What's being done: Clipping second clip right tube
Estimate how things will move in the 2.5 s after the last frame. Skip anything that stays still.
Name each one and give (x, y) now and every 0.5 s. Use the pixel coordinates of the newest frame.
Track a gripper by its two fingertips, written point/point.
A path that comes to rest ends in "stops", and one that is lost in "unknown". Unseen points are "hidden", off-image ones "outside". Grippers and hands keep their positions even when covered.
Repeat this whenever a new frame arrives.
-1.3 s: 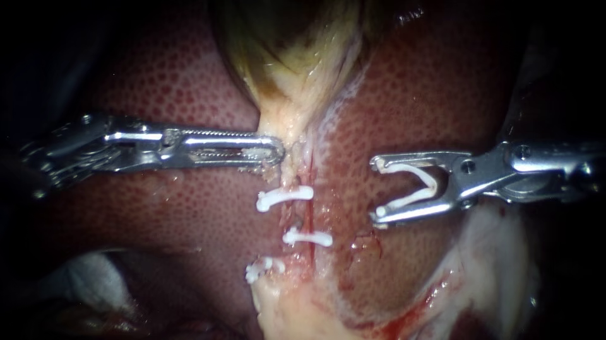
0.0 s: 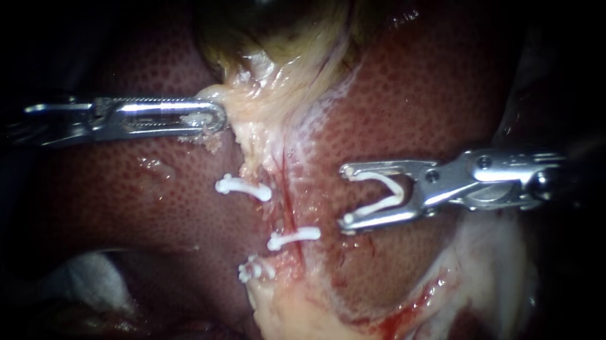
white surgical clip: (375, 195) (337, 214) (304, 230) (294, 234) (290, 231) (290, 230)
right gripper: (343, 171)/(341, 227) (308, 194)/(307, 242) (277, 212)/(276, 255) (267, 220)/(265, 258) (262, 229)/(261, 244) (261, 230)/(261, 240)

